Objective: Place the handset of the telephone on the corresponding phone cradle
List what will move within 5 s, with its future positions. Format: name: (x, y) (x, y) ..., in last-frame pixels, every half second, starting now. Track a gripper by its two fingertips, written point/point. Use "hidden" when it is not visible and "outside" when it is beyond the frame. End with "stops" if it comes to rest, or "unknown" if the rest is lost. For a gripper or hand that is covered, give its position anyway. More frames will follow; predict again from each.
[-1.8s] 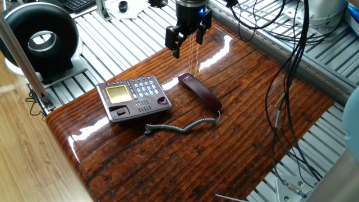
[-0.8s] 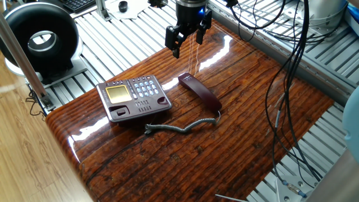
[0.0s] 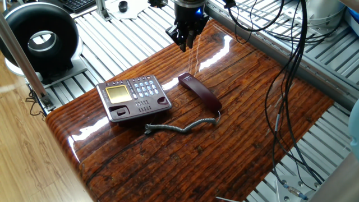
gripper: (186, 49)/(186, 49) (186, 48)/(186, 48) (184, 49)/(185, 49) (183, 50)/(184, 50) (181, 54)/(181, 54) (181, 60)/(182, 60) (181, 62)/(181, 62) (189, 63)/(189, 63) (201, 74)/(201, 74) (208, 78)/(209, 78) (208, 76)/(209, 76)

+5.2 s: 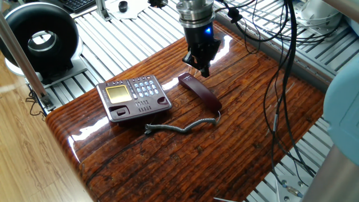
gripper: (205, 76)/(206, 76) (195, 71)/(196, 70) (189, 70)/(191, 69) (183, 75)/(192, 69) (180, 79)/(197, 67) (180, 78)/(198, 66) (181, 83)/(199, 72) (182, 85)/(200, 75) (183, 87)/(199, 79) stops

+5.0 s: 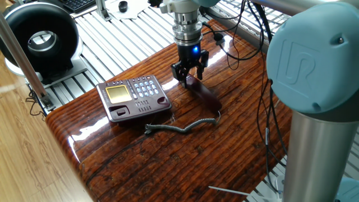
maroon telephone handset: (201, 91) (201, 92) (201, 92) (201, 93) (197, 88) (184, 78) (168, 83) (153, 93) (158, 100) (168, 99) (166, 98)
gripper: (185, 87)/(199, 79) (185, 86)/(198, 79) (185, 86)/(197, 81) (189, 86)/(194, 83) (189, 81)/(189, 81) (173, 72)/(173, 71) (147, 81)/(147, 81) (141, 93)/(141, 93) (147, 102)/(147, 102) (154, 103)/(154, 102) (166, 101)/(166, 101)

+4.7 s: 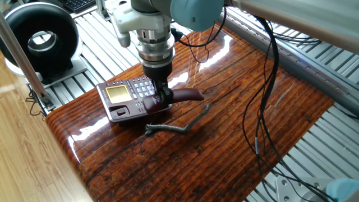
maroon telephone handset: (172, 98) (163, 98) (153, 99) (144, 98) (139, 97) (139, 98) (138, 100) (138, 102) stops
gripper: (161, 102)/(161, 102) (165, 100)/(165, 100) (143, 102)/(143, 102) (127, 102)/(127, 102) (129, 99)/(129, 99) (127, 100)/(127, 100) (128, 103)/(128, 103) stops

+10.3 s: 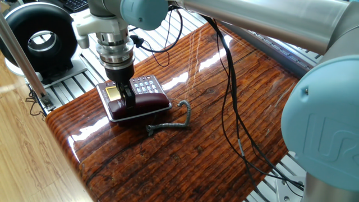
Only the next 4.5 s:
gripper: (129, 111)/(125, 101) (129, 111)/(124, 99) (128, 112)/(122, 98) (128, 112)/(120, 95) (128, 109)/(119, 92) (128, 102)/(122, 87) (132, 89)/(132, 89) (143, 80)/(143, 80) (140, 78)/(140, 78) (148, 60)/(149, 60)

